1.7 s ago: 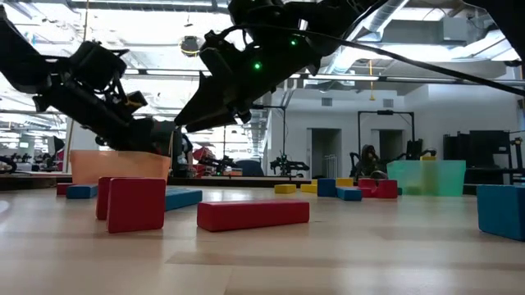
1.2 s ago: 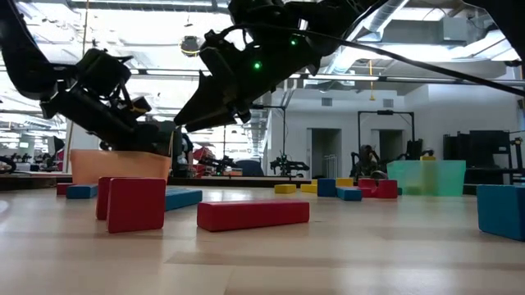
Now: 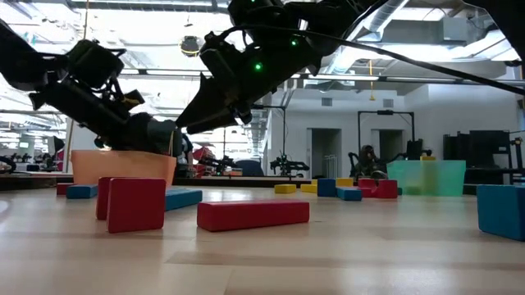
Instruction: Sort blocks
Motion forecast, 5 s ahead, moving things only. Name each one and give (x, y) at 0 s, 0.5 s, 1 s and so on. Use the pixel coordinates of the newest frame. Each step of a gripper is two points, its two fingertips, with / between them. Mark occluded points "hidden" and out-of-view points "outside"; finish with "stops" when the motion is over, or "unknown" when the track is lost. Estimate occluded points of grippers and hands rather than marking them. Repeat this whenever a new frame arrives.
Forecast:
large blue block: (510, 212) (510, 212) (510, 212) (510, 212) (510, 212) (506, 212) (499, 212) (491, 211) (481, 210) (435, 189) (333, 106)
robot's left gripper: (152, 155)/(160, 154) (147, 135)/(153, 133) (156, 91)/(153, 82) (153, 51)/(142, 38) (163, 57)/(149, 45) (199, 56)/(181, 43) (219, 59)/(200, 47) (219, 59)/(200, 46) (219, 60)/(200, 48) (215, 48)/(192, 42) outside
robot's right gripper: (176, 122)/(187, 130) (180, 130)/(188, 137) (237, 178)/(232, 180) (321, 209)/(307, 207) (395, 119)/(367, 135) outside/(496, 146) outside outside/(520, 209) outside/(487, 205) (502, 222)/(470, 218) (338, 103)/(324, 118)

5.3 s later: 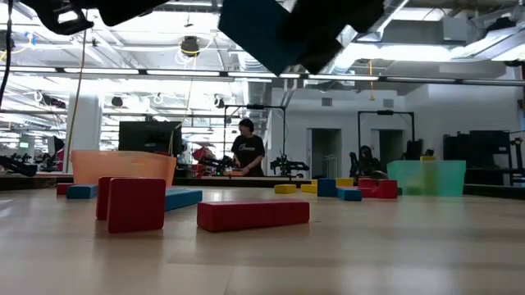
large blue block: (265, 29) (245, 8) (244, 3) (244, 5) (244, 3) hidden hidden hidden hidden hidden hidden
robot's right gripper: (282, 34)/(272, 57) outside/(234, 17) outside/(226, 9) outside/(232, 16) outside/(234, 9) (274, 20)/(253, 57) (285, 33)/(263, 68) (297, 31)/(271, 68) (302, 26)/(274, 64) stops

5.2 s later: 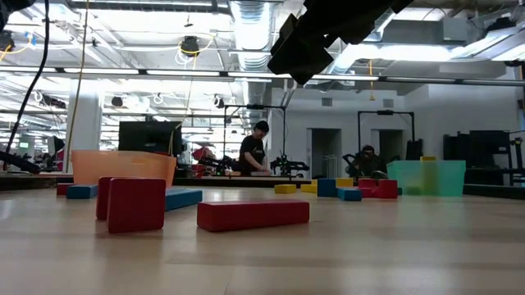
long red block: (253, 215) (253, 215) (253, 215) (253, 215) (253, 215) (245, 212) (237, 210) (230, 207) stops
robot's left gripper: outside outside outside outside (116, 31)/(84, 15) (146, 47)/(117, 31) (148, 59)/(120, 46) (155, 75)/(132, 66) (155, 117)/(133, 113) (176, 129)/(152, 126) (192, 118)/(168, 112)
robot's right gripper: (302, 28)/(275, 66) (307, 33)/(279, 70) (319, 29)/(284, 65) (324, 77)/(291, 103) (320, 119)/(288, 136) (299, 223)/(272, 218) (277, 221)/(257, 217) (290, 216)/(280, 215) (293, 197)/(279, 203) (259, 188)/(253, 193) (235, 231)/(243, 219)

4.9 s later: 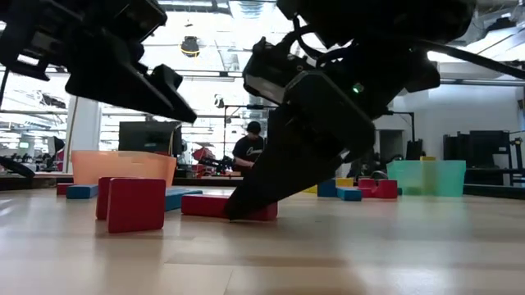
long red block: (230, 206) (229, 206) (230, 141) (213, 45) (209, 30) (206, 27) (203, 38) (174, 65) (147, 104) (138, 140) (131, 157)
robot's left gripper: (192, 118)/(169, 113) (200, 97)/(178, 94) (183, 54)/(160, 46) (180, 20)/(156, 23) (199, 6)/(181, 17) (194, 5)/(186, 10) (192, 14)/(186, 18) (169, 51)/(164, 54) (145, 93)/(144, 95) (137, 127)/(137, 128) (132, 141)/(133, 143)
robot's right gripper: (230, 226)/(238, 218) (244, 230)/(247, 223) (233, 146)/(235, 146) (216, 42)/(217, 54) (210, 17)/(210, 34) (210, 19)/(210, 35) (213, 25)/(212, 44) (253, 92)/(252, 114) (290, 110)/(284, 132) (304, 103)/(292, 129) (359, 109)/(331, 136)

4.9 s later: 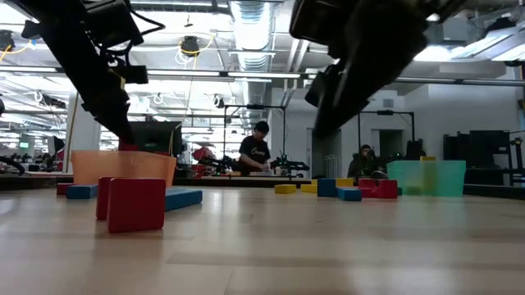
flat yellow block: (285, 188) (285, 188) (285, 188) (285, 188) (285, 188) (285, 188) (285, 188) (285, 188) (295, 189) (325, 149) (347, 119)
robot's left gripper: (132, 141)/(133, 143) (143, 128)/(146, 130) (171, 95)/(168, 89) (192, 76)/(180, 67) (221, 113)/(205, 108) (253, 115)/(256, 115) (277, 169)/(292, 172) (278, 189)/(294, 196) (285, 192)/(289, 195) (318, 146)/(323, 147) (344, 106)/(349, 106)
robot's right gripper: (341, 109)/(320, 135) (400, 89)/(356, 124) (499, 23)/(429, 77) outside outside outside outside/(498, 105) (515, 98)/(462, 103) outside/(477, 101) outside outside

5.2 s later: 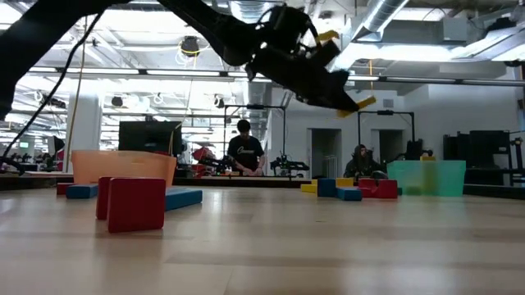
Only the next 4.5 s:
flat yellow block: (356, 107) (381, 125) (383, 137) (354, 116) (313, 71) (272, 25) (272, 28) (277, 25) (284, 20) (289, 17)
robot's left gripper: (350, 106)/(355, 106) (377, 129)/(382, 130) (383, 125)/(388, 126) (349, 125)/(352, 127) (291, 85)/(290, 83) (266, 31)/(262, 23) (262, 37)/(256, 28) (282, 18)/(276, 9) (284, 19)/(279, 8) (266, 45)/(261, 30)
robot's right gripper: outside outside outside outside outside (318, 23)/(313, 11) (302, 23)/(298, 13) (296, 25)/(294, 14) (296, 21)/(296, 17) (313, 47)/(312, 44)

